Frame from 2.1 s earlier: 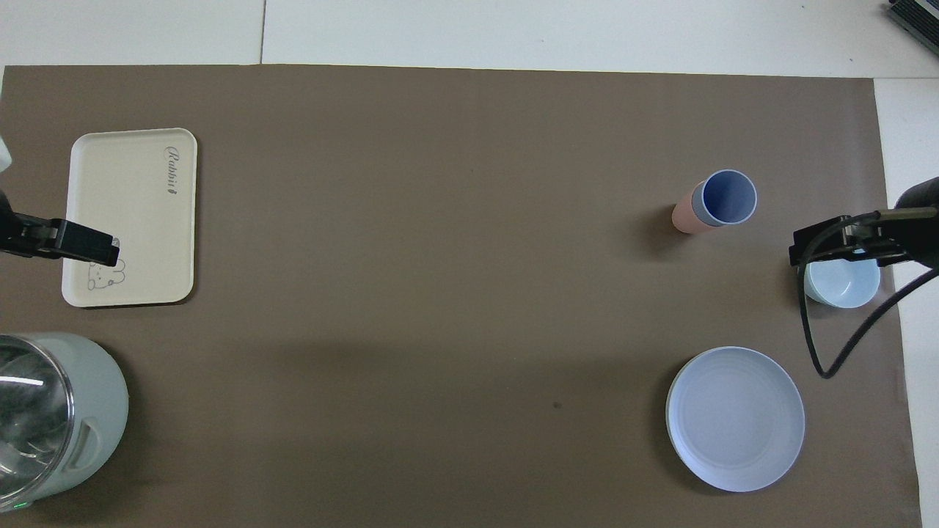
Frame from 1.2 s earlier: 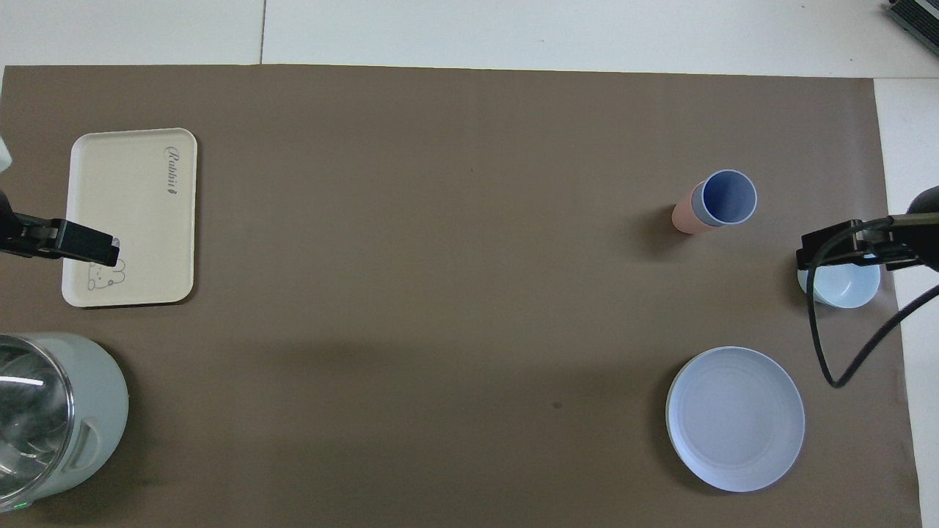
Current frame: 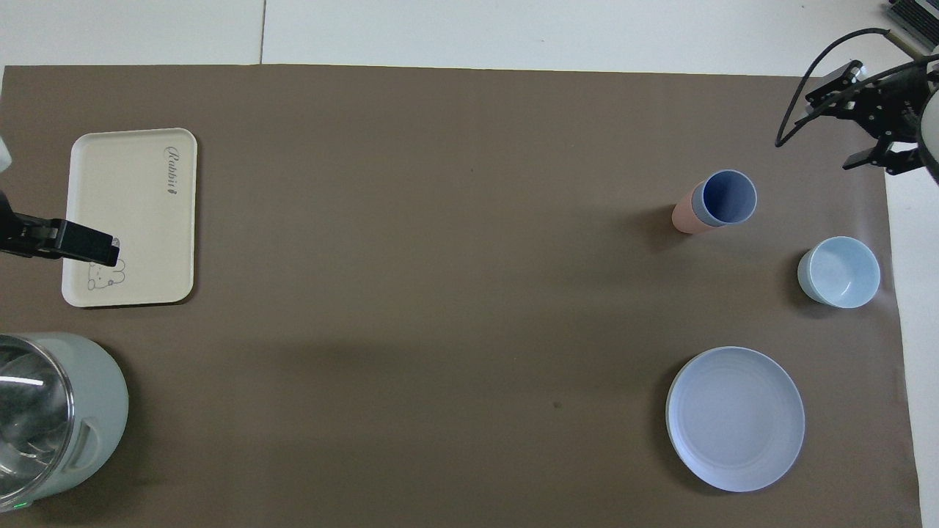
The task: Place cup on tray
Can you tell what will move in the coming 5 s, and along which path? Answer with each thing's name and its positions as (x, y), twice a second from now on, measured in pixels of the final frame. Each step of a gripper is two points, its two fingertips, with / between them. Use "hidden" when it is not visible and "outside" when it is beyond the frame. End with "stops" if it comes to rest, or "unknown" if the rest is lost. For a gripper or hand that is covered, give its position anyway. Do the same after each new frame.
blue cup: (719, 201) (719, 201) (719, 201) (704, 205) (689, 208) (632, 205) (563, 210) (507, 214) (477, 213) stops
pink cup: (706, 205) (706, 205) (706, 205) (692, 209) (678, 213) (625, 212) (560, 216) (508, 220) (480, 219) stops
robot's left gripper: (110, 256)/(31, 248) (110, 256)/(31, 248) (110, 256)/(31, 248) (110, 256)/(31, 248) (110, 256)/(31, 248) (110, 256)/(31, 248) (110, 256)/(31, 248) (121, 263)/(42, 259) (325, 239)/(250, 260) (435, 195)/(375, 237) (469, 207)/(424, 238)
robot's right gripper: (848, 160)/(802, 120) (785, 170)/(762, 123) (747, 214)/(726, 172) (710, 236)/(692, 194) (684, 237)/(669, 199) (636, 234)/(620, 193) (557, 249)/(541, 202) (518, 257)/(504, 207) (492, 253)/(482, 202) stops

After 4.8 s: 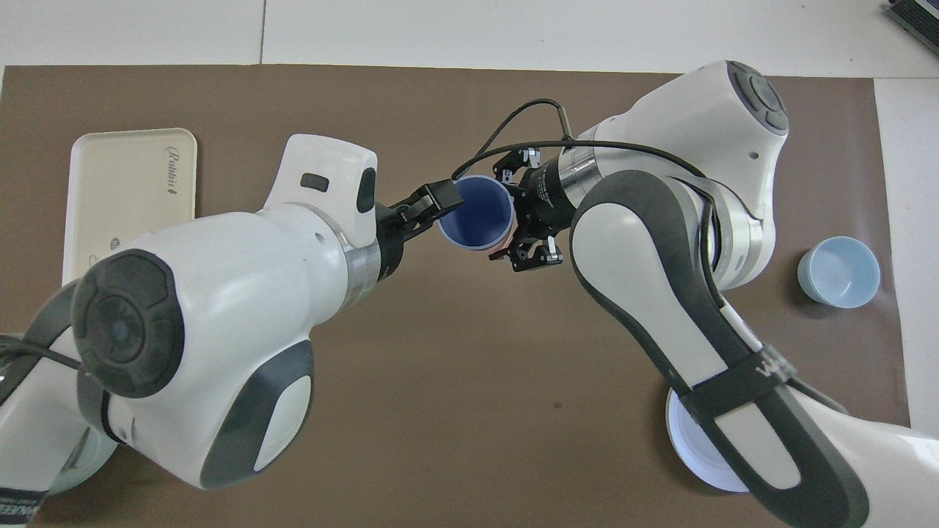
blue cup: (477, 213) (476, 212) (471, 207) (417, 190) (269, 195) (132, 209) (106, 223) (112, 229) stops
pink cup: (480, 219) (480, 218) (481, 215) (494, 210) (591, 207) (682, 214) (708, 221) stops
robot's left gripper: (449, 198)/(393, 237) (470, 217)/(442, 235) (454, 223)/(449, 226) (406, 214)/(402, 217) (232, 203)/(229, 205) (84, 221)/(80, 222) (84, 225)/(81, 225) (93, 218)/(64, 222) (108, 213)/(41, 204) (203, 256)/(138, 247) (149, 254)/(71, 246)
robot's right gripper: (493, 254)/(483, 203) (494, 253)/(484, 203) (497, 251)/(487, 200) (500, 250)/(490, 199) (590, 229)/(586, 182) (677, 244)/(677, 203) (706, 248)/(706, 208) (703, 250)/(702, 207) (733, 249)/(723, 197) (795, 245)/(765, 196) (777, 267)/(719, 237)

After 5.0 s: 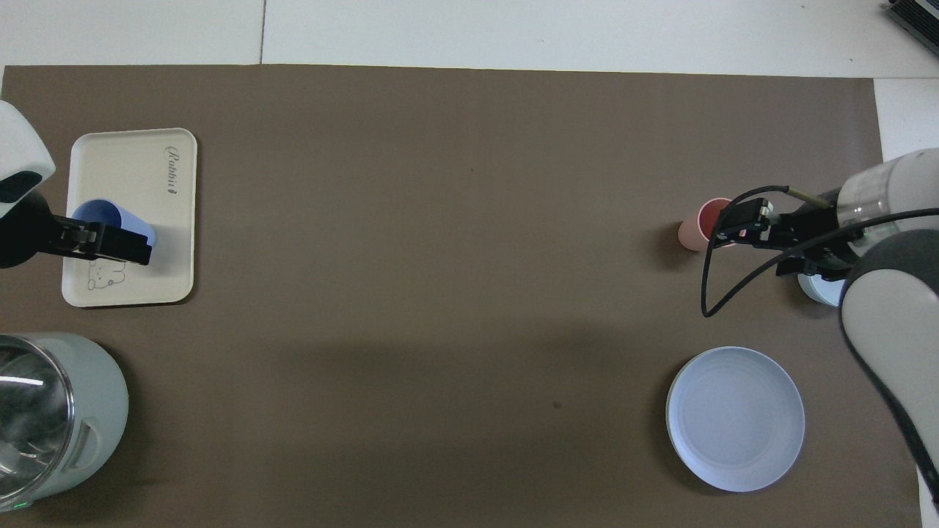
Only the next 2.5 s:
robot's left gripper: (144, 254)/(65, 246) (137, 261)/(58, 253) (130, 267)/(48, 259) stops
robot's right gripper: (775, 267)/(714, 240) (794, 244)/(718, 240) (839, 232)/(756, 234) (845, 238)/(762, 243) (844, 239)/(761, 245) (839, 242)/(758, 246)

